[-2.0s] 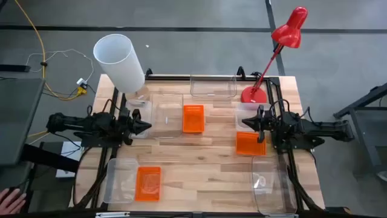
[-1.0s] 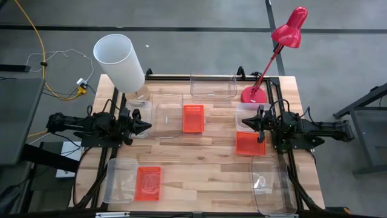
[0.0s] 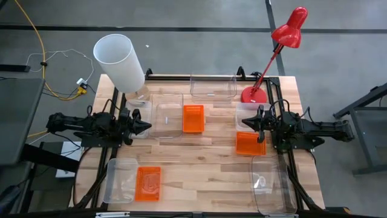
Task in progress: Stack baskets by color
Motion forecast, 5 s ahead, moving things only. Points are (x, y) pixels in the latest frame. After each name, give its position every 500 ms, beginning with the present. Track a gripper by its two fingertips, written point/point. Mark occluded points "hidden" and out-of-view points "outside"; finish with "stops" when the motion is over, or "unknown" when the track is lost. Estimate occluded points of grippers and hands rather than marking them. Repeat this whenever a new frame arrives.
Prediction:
robot's right gripper: (241, 121)/(241, 121) (241, 121)/(241, 121) (241, 121)/(241, 121) (241, 121)/(241, 121) (241, 121)/(241, 121) (241, 121)/(241, 121) (241, 121)/(241, 121) (241, 121)/(241, 121) (243, 117)/(243, 117) (251, 97)/(251, 97) (237, 103)/(243, 98)

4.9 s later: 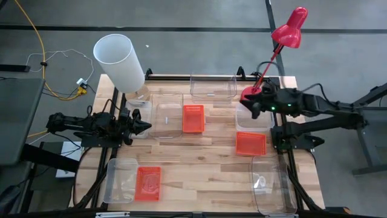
orange basket: (251, 144) (251, 144) (251, 144) (251, 144) (250, 144) (250, 144) (231, 129) (211, 114) (202, 109) (199, 110) (197, 110)
robot's right gripper: (239, 101)/(243, 97) (236, 108)/(244, 105) (236, 134)/(245, 131) (232, 145)/(242, 144) (233, 142)/(239, 141) (237, 144)/(237, 144) (224, 133)/(224, 133) (208, 117)/(208, 117) (205, 116)/(205, 116) (200, 121)/(200, 121) (194, 124)/(194, 124)

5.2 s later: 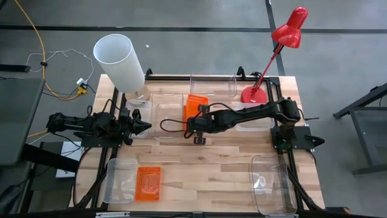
orange basket: (196, 110) (192, 110) (195, 114) (201, 117) (203, 119) stops
orange basket: (193, 119) (193, 119) (194, 119) (200, 119) stops
robot's left gripper: (151, 126)/(151, 126) (151, 126)/(151, 126) (151, 126)/(151, 126) (151, 126)/(151, 126) (151, 126)/(151, 126) (151, 126)/(151, 126) (151, 126)/(151, 126) (150, 125)/(150, 125) (144, 114)/(142, 116) (147, 155)/(143, 162) (148, 166)/(147, 174)
robot's right gripper: (194, 124)/(194, 124) (189, 124)/(189, 124) (192, 128)/(192, 128) (200, 131)/(200, 131) (202, 135)/(202, 132) (213, 134)/(213, 124) (219, 132)/(222, 126) (220, 120)/(220, 114) stops

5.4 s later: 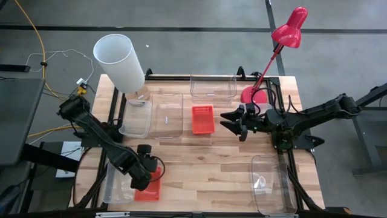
orange basket: (148, 183) (149, 183) (161, 166) (192, 124) (203, 121) stops
robot's left gripper: (150, 165)/(149, 173) (151, 165)/(150, 171) (159, 161)/(159, 161) (188, 107)/(188, 107) (203, 105)/(203, 105) (203, 108)/(203, 108) (205, 103)/(205, 108) (207, 95)/(208, 103) (185, 96)/(184, 103) (162, 109)/(162, 115) (143, 136)/(142, 142)
robot's right gripper: (220, 122)/(220, 115) (220, 122)/(220, 115) (221, 120)/(220, 114) (226, 113)/(225, 106) (226, 113)/(224, 106) (225, 113)/(224, 106) (225, 113)/(224, 106) (225, 113)/(224, 106) (222, 109)/(223, 103) stops

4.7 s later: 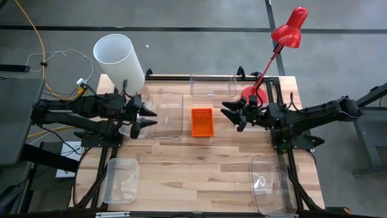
translucent white basket: (136, 119) (136, 119) (136, 119) (136, 119) (136, 119) (136, 119) (136, 119) (136, 118) (136, 109) (135, 109) (136, 113)
robot's left gripper: (157, 116)/(157, 122) (134, 147)/(133, 153) (133, 153)/(131, 160) (130, 154)/(128, 161) (134, 139)/(133, 146) (140, 131)/(139, 137) (142, 133)/(141, 139) (143, 135)/(143, 137) (139, 128)/(139, 128) (138, 131)/(138, 131) (140, 136)/(140, 136)

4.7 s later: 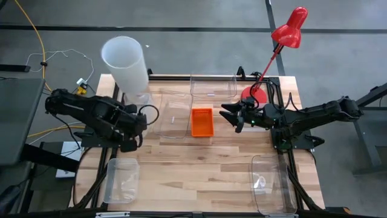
translucent white basket: (135, 111) (136, 114) (132, 134) (122, 162) (119, 172) (119, 175) (125, 169) (133, 162) (139, 158) (139, 162) (139, 162)
translucent white basket: (122, 180) (122, 180) (122, 180) (122, 180) (122, 180) (122, 180) (127, 173) (133, 164) (139, 161) stops
robot's left gripper: (139, 134)/(139, 134) (140, 136)/(140, 136) (132, 153)/(132, 153) (122, 192)/(122, 192) (119, 203)/(119, 203) (120, 203)/(120, 203) (127, 198)/(127, 198) (138, 185)/(138, 185) (142, 181)/(142, 182) (140, 174)/(140, 183) (170, 141)/(171, 150)

